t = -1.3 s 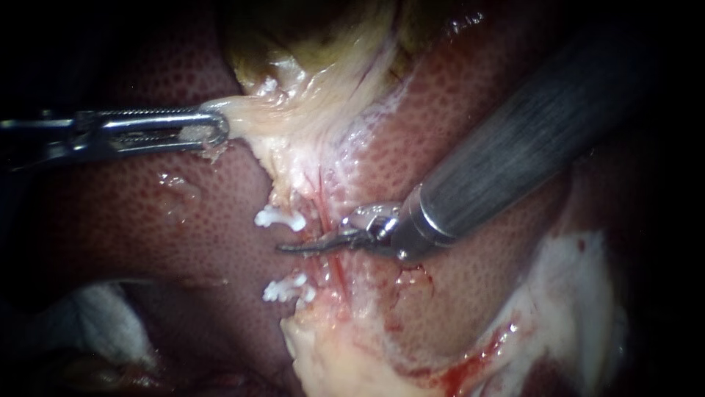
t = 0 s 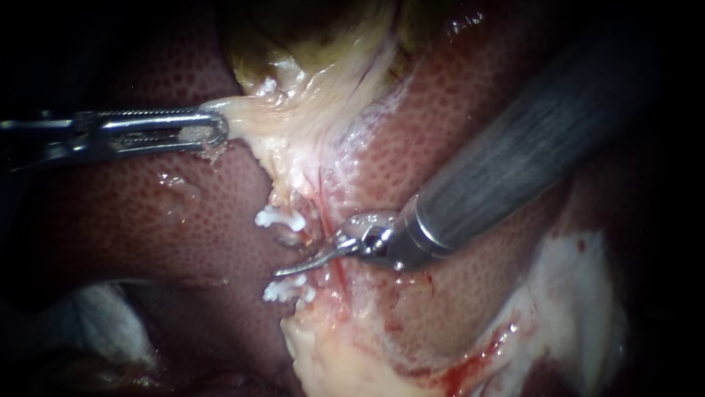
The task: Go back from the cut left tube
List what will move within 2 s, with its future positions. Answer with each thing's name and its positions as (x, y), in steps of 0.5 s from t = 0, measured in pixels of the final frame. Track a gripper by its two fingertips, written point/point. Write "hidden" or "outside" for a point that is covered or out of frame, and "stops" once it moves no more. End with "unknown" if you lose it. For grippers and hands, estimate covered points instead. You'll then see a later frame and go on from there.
green gallbladder with pale neck: (312, 73) (312, 73) (313, 74) (325, 73) (335, 73)
single white surgical clip: (280, 218) (280, 218) (282, 218) (304, 220) (317, 222)
left gripper: (224, 118)/(228, 132) (224, 118)/(228, 132) (227, 119)/(230, 134) (278, 142)/(282, 158) (322, 157)/(326, 170)
right gripper: (273, 271)/(275, 275) (352, 232)/(359, 264) (415, 200)/(422, 250) (426, 200)/(431, 251) (425, 202)/(431, 254)

